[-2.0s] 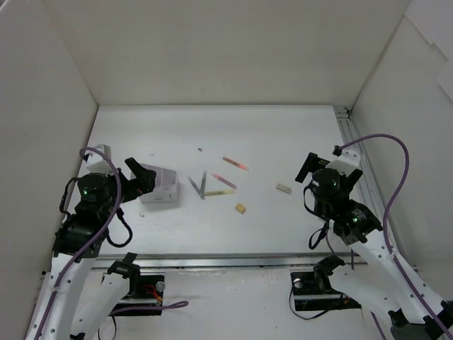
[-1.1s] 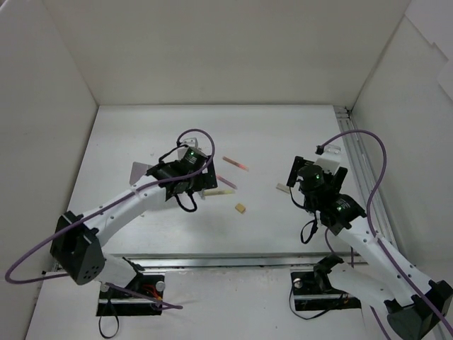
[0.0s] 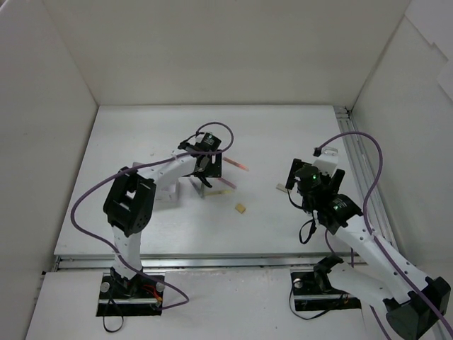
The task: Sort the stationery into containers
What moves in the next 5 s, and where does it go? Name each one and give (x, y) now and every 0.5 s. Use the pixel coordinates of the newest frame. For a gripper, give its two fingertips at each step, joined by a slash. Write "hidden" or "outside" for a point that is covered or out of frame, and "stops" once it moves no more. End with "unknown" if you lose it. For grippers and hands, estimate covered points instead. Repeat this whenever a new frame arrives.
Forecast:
robot's left gripper: (193, 175)/(214, 176) (197, 179)/(211, 182) (198, 180)/(211, 183) (208, 178)/(210, 178) (205, 173)/(206, 173) (157, 150)/(158, 150) (119, 159)/(120, 158) (122, 158)/(123, 157) (131, 158)/(132, 158) (130, 162)/(131, 161) (118, 166)/(140, 151)

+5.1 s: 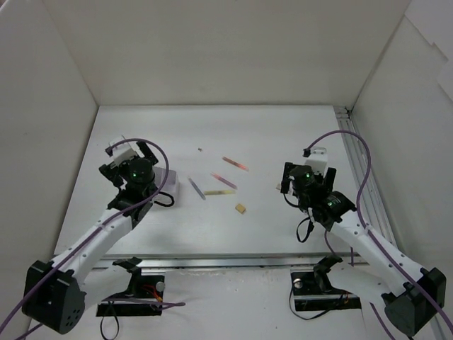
orange highlighter: (236, 164) (236, 164) (236, 164) hidden hidden (222, 183) (221, 190) (220, 203) (222, 201) (223, 197) hidden
robot's left gripper: (117, 165)/(140, 149) (148, 167)/(173, 162) (141, 183)/(166, 179) (135, 184)/(161, 180) (137, 184)/(163, 180) (157, 178)/(181, 180) (194, 176)/(206, 201) (217, 185)/(224, 210) (220, 190)/(225, 206) (223, 200)/(224, 201) (206, 188)/(206, 189)
robot's right gripper: (290, 181)/(316, 185) (243, 180)/(264, 169) (230, 172)/(248, 164) (234, 167)/(244, 163) (238, 173)/(239, 172) (230, 176)/(231, 175) (225, 199)/(225, 199) (223, 206)/(223, 207) (221, 199)/(222, 200) (222, 195)/(223, 195) (239, 164)/(255, 166)

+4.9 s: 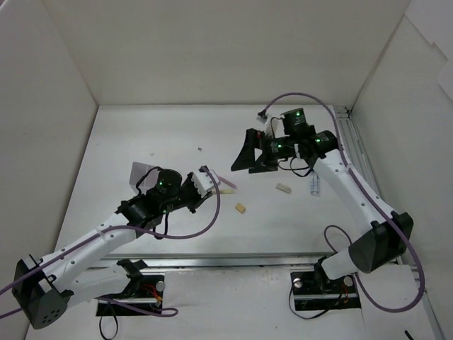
orange highlighter: hidden (130, 159) hidden hidden hidden hidden hidden hidden (141, 179) stops
robot's left gripper: (211, 192)/(212, 193) (142, 162)/(143, 162) (125, 158)/(126, 157) (133, 157)/(134, 156) (135, 160)/(136, 160) (134, 162)/(135, 161) (131, 165)/(134, 164) (127, 168)/(142, 162) (121, 144)/(146, 137) (134, 173)/(158, 168) (134, 179)/(157, 174)
robot's right gripper: (232, 169)/(248, 172) (260, 164)/(282, 167) (266, 167)/(288, 170) (269, 167)/(291, 170) (268, 168)/(289, 171) (266, 170)/(286, 173) (265, 172)/(285, 174) (264, 173)/(284, 175) (238, 185)/(259, 178) (219, 184)/(236, 173) (226, 180)/(231, 177)

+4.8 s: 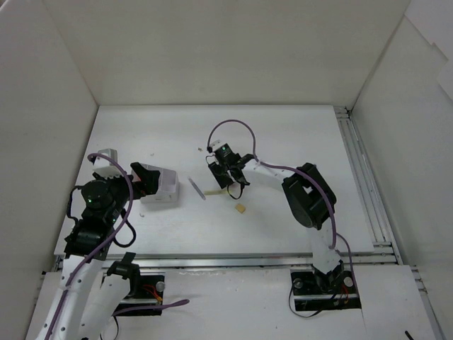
pink highlighter: (224, 181) (230, 175) (234, 170) (212, 169) (210, 173) (209, 174) (182, 170) hidden hidden (139, 179) (139, 179)
robot's left gripper: (135, 176)/(158, 171) (132, 179)/(156, 173) (154, 171)/(175, 169) (187, 171)/(205, 173) (198, 167)/(206, 168) (206, 168)/(207, 168) (180, 163)/(181, 163) (125, 159)/(127, 158) (128, 161)/(131, 160) (118, 163)/(143, 153) (112, 177)/(137, 166)
robot's right gripper: (224, 182)/(232, 176) (231, 177)/(232, 177) (236, 174)/(237, 174) (216, 175)/(216, 174) (210, 179)/(211, 178) (210, 179)/(210, 178) (207, 185)/(225, 166) (242, 173)/(267, 164) (250, 181)/(275, 172) (222, 186)/(242, 175) (187, 199)/(203, 186)

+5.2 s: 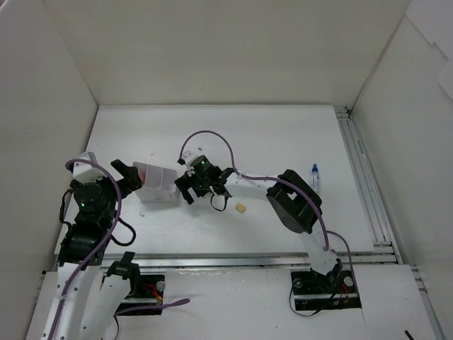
robot's left gripper: (111, 179)/(136, 168) (112, 180)/(137, 169) (116, 180)/(140, 170) (158, 173)/(178, 170) (174, 173)/(190, 172) (184, 170)/(185, 170) (162, 166)/(163, 166) (122, 154)/(123, 153) (119, 162)/(137, 156) (119, 163)/(144, 155) (124, 174)/(148, 166)
robot's right gripper: (185, 197)/(200, 184) (192, 192)/(194, 191) (197, 193)/(198, 192) (199, 185)/(200, 184) (190, 188)/(191, 187) (186, 186)/(187, 185) (189, 189)/(210, 173) (218, 186)/(242, 176) (220, 188)/(244, 178) (223, 191)/(244, 181) (209, 188)/(231, 194)

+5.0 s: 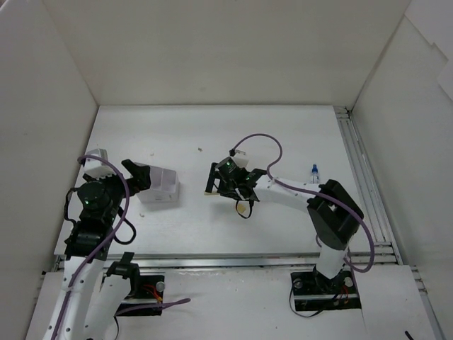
yellow highlighter: (219, 192) (219, 191) (219, 186) (220, 184) (219, 183) (207, 185) (205, 192) (205, 192) (201, 193) (180, 181) hidden
robot's left gripper: (124, 174)/(148, 167) (125, 176)/(149, 169) (127, 178)/(150, 171) (123, 179)/(147, 172) (123, 181)/(147, 173) (150, 176)/(170, 174) (179, 179)/(193, 179) (190, 181)/(195, 181) (193, 178)/(194, 178) (173, 170)/(175, 170) (123, 163)/(124, 162)
robot's right gripper: (209, 188)/(231, 194) (207, 185)/(228, 193) (212, 178)/(232, 185) (222, 179)/(225, 180) (225, 178)/(226, 178) (202, 180)/(203, 180) (196, 189)/(197, 188) (195, 188)/(195, 187) (194, 188)/(195, 186) (192, 188)/(207, 169) (236, 168)/(260, 164)

